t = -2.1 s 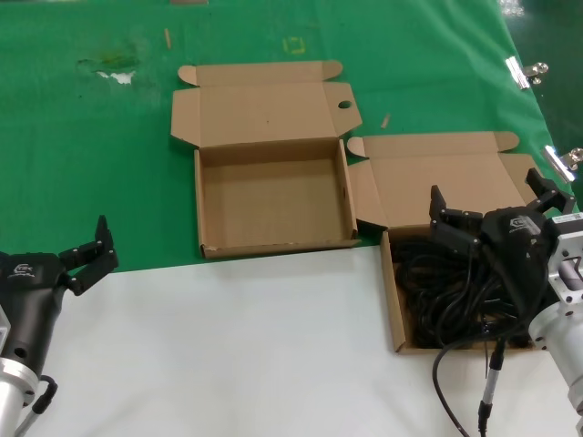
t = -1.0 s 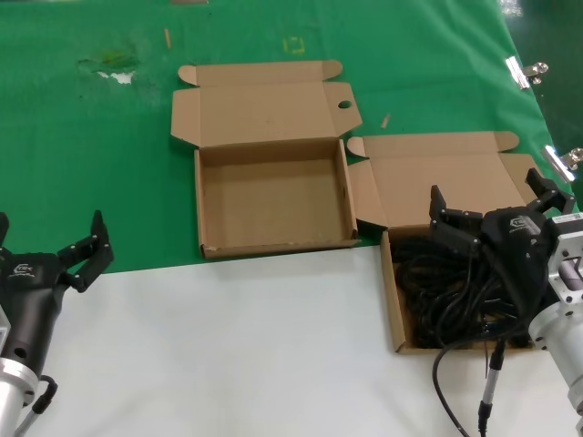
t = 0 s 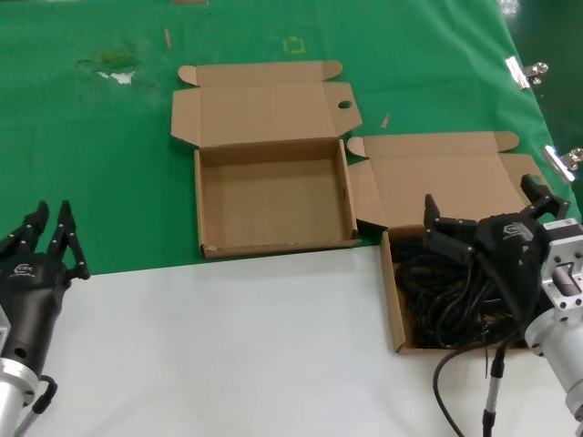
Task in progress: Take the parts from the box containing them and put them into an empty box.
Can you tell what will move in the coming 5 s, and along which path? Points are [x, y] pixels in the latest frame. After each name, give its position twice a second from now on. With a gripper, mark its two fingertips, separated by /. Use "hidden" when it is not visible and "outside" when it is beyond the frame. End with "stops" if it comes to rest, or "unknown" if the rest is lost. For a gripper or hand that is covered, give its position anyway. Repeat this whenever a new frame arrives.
robot's left gripper: [38, 204]/[68, 203] [50, 202]/[57, 202] stops
robot's right gripper: [429, 199]/[521, 180] [407, 196]/[496, 162] [396, 202]/[470, 138] [426, 244]/[459, 152] [464, 265]/[449, 173] [493, 320]/[454, 234] [507, 317]/[463, 240] [503, 319]/[458, 247] [498, 322]/[456, 261] [488, 315]/[462, 279] [477, 310]/[467, 297]

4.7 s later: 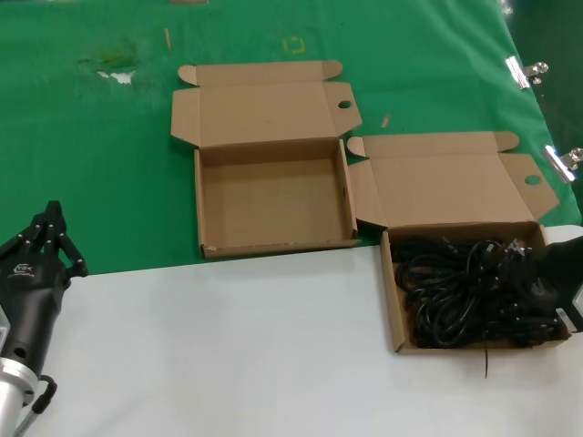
coiled black power cable: [465, 295] [463, 294] [454, 288] [410, 259] [347, 227] [303, 209] [281, 189] [276, 191] [277, 200] stops
robot's right gripper: [482, 312]/[463, 285] [475, 311]/[469, 302] [468, 291]/[464, 282] [418, 263]/[415, 254] [355, 232]/[352, 223] [305, 217]/[302, 208] [279, 194]/[276, 186] [277, 197]/[274, 190] [281, 207]/[275, 193] [285, 198]/[275, 161] [315, 165]/[319, 97]

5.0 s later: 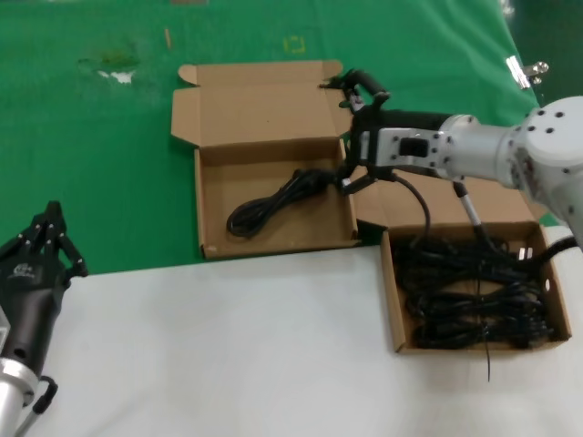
robot's left gripper: [50, 202]/[57, 202] [50, 202]/[57, 202] [49, 202]/[58, 202] [41, 203]/[65, 203] [20, 207]/[83, 207] [3, 213]/[95, 213] outside/[101, 216] stops
robot's right gripper: [315, 165]/[319, 97] [375, 172]/[402, 86] [381, 174]/[415, 87] [370, 174]/[420, 93] [370, 173]/[437, 104] [384, 175]/[464, 122] [410, 181]/[499, 148] [436, 190]/[529, 173] stops

